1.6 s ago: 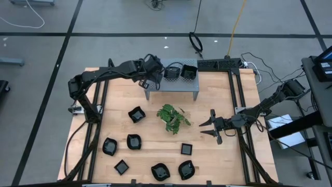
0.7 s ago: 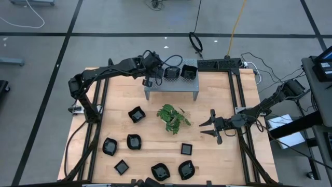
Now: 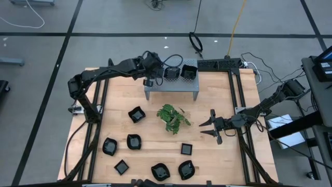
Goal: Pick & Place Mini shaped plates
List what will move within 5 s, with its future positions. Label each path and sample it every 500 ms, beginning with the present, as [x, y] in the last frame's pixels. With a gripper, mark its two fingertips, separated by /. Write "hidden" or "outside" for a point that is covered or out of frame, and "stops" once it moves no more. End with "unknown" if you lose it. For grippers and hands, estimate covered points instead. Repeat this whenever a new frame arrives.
black fan-shaped mini plate: [137, 114] [137, 114] [137, 114] [137, 114] [137, 114] [137, 114] [137, 114] hidden hidden hidden [151, 132]
robot's left gripper: [157, 66]/[156, 71] [157, 70]/[156, 74] [158, 70]/[157, 74] [158, 72]/[158, 72] [157, 71]/[157, 72] [156, 70]/[156, 75] [148, 103]/[148, 109] [141, 115]/[143, 120] [140, 116]/[142, 121] [142, 118]/[143, 120] [152, 134]/[152, 134]

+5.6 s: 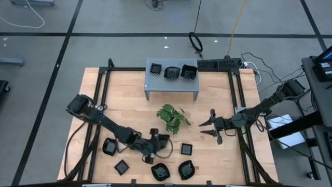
black fan-shaped mini plate: [162, 141] [169, 143] [170, 144] [170, 145] [169, 145] [169, 145] [170, 145] [179, 131] [188, 99] [192, 69] [189, 72]
robot's left gripper: [163, 149]/[163, 149] [169, 153]/[169, 154] [172, 152]/[170, 157] [169, 146]/[168, 154] [167, 147]/[166, 154] [167, 147]/[166, 155] [167, 147]/[166, 155] [167, 148]/[166, 155] [169, 144]/[168, 151] [171, 137]/[170, 145] [171, 137]/[171, 144]
robot's right gripper: [200, 131]/[199, 126] [200, 130]/[199, 125] [199, 135]/[197, 127] [185, 147]/[182, 139] [175, 155]/[171, 149] [172, 153]/[169, 148] [172, 151]/[172, 151] [178, 149]/[178, 149] [190, 93]/[190, 93] [188, 73]/[188, 73] [185, 73]/[185, 72]

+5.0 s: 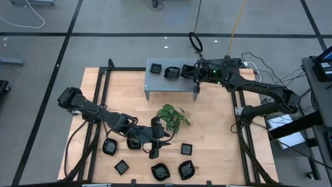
black square mini plate: [187, 149] [187, 149] [187, 149] [187, 149] [187, 149] [187, 149] [187, 149] [187, 149] [187, 149] [187, 149] [179, 149]
robot's left gripper: [171, 137]/[171, 144] [171, 136]/[171, 144] [171, 136]/[171, 143] [171, 135]/[171, 142] [171, 135]/[171, 142] [171, 135]/[171, 142] [172, 135]/[171, 142] [171, 135]/[171, 142] [167, 134]/[167, 141] [156, 135]/[157, 142] [161, 140]/[161, 147]
robot's right gripper: [185, 73]/[185, 72] [189, 78]/[190, 73] [189, 76]/[191, 70] [187, 78]/[188, 73] [187, 76]/[187, 74] [187, 74]/[187, 74] [188, 71]/[188, 69] [189, 79]/[191, 73] [196, 126]/[195, 121] [197, 147]/[195, 142] [189, 149]/[187, 144]

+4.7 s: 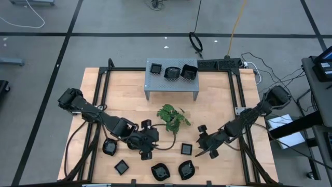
black square mini plate: [187, 149] [176, 150] [173, 149] [174, 149] [175, 149] [176, 149] [176, 149] [175, 149] [181, 150] [175, 127] hidden
robot's left gripper: [158, 138]/[158, 145] [161, 140]/[161, 147] [164, 146]/[161, 152] [171, 145]/[167, 147] [172, 149]/[168, 150] [173, 148]/[169, 148] [174, 148]/[170, 148] [172, 146]/[171, 146] [177, 152]/[177, 152] [178, 128]/[178, 128] [164, 89]/[164, 89]
robot's right gripper: [198, 148]/[196, 143] [179, 143]/[178, 138] [188, 146]/[187, 141] [193, 146]/[192, 141] [194, 146]/[193, 141] [194, 146]/[193, 141] [192, 144]/[192, 139] [192, 144]/[192, 139] [192, 144]/[192, 139] [198, 138]/[197, 133] [205, 133]/[204, 128]

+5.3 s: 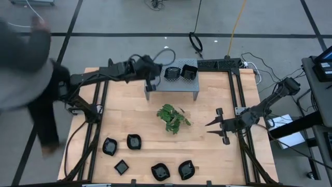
robot's left gripper: [157, 73]/[157, 73] [156, 69]/[156, 69] [154, 69]/[154, 69] [154, 69]/[154, 69] [153, 68]/[153, 70] [155, 71]/[156, 76] [150, 117]/[151, 123] [138, 141]/[137, 146] [131, 145]/[130, 150] [131, 144]/[128, 149] [132, 148]/[132, 148]
robot's right gripper: [207, 131]/[206, 125] [208, 122]/[208, 116] stops

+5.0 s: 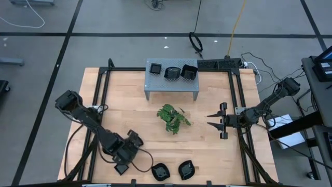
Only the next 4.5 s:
black rounded mini plate: [136, 142] [157, 122] [170, 82] [173, 72] stops
robot's left gripper: [132, 148]/[132, 148] [155, 135]/[155, 135] [171, 86]/[171, 86] [173, 75]/[173, 75] [174, 74]/[175, 77] [168, 96]/[170, 103] [138, 147]/[142, 152] [117, 160]/[122, 165] [115, 159]/[119, 164] [120, 167]/[120, 167]

